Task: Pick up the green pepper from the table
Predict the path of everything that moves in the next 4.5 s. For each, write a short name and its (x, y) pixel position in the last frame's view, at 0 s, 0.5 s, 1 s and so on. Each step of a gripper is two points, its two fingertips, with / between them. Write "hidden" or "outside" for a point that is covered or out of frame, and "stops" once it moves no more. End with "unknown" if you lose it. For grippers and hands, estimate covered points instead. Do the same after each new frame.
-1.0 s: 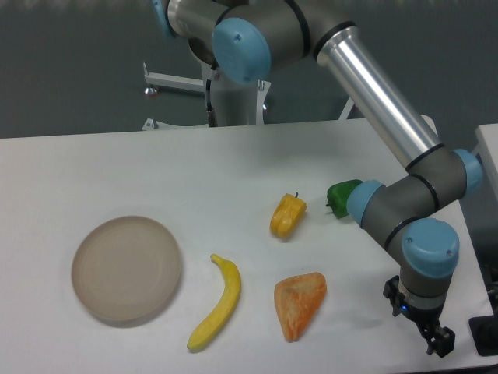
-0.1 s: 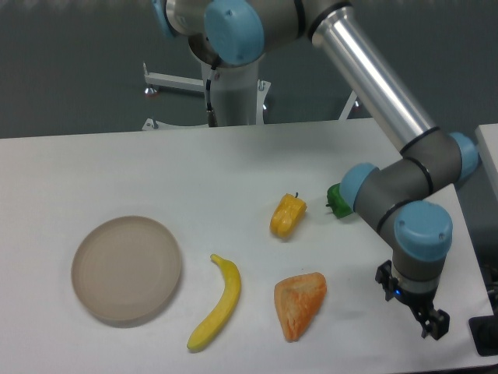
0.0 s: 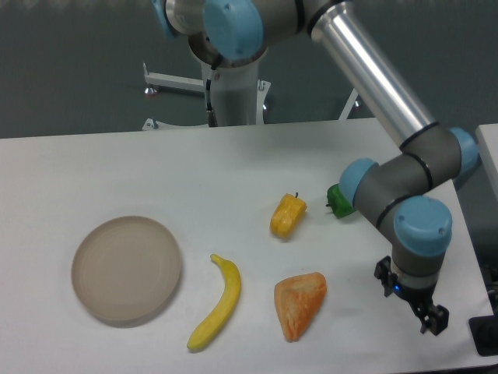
green bell pepper: (348, 198) (348, 198) (348, 198) (348, 198) (348, 198) (348, 198) (348, 198) (348, 198) (354, 202) (371, 209)
gripper: (425, 332)/(391, 298) (421, 278)/(386, 248) (408, 219)/(379, 190) (388, 211)/(362, 181) (377, 211)/(352, 181) (375, 206)/(349, 176) (370, 206)/(345, 176) (366, 209)/(342, 180) (362, 204)/(351, 192) (393, 213)/(380, 200)

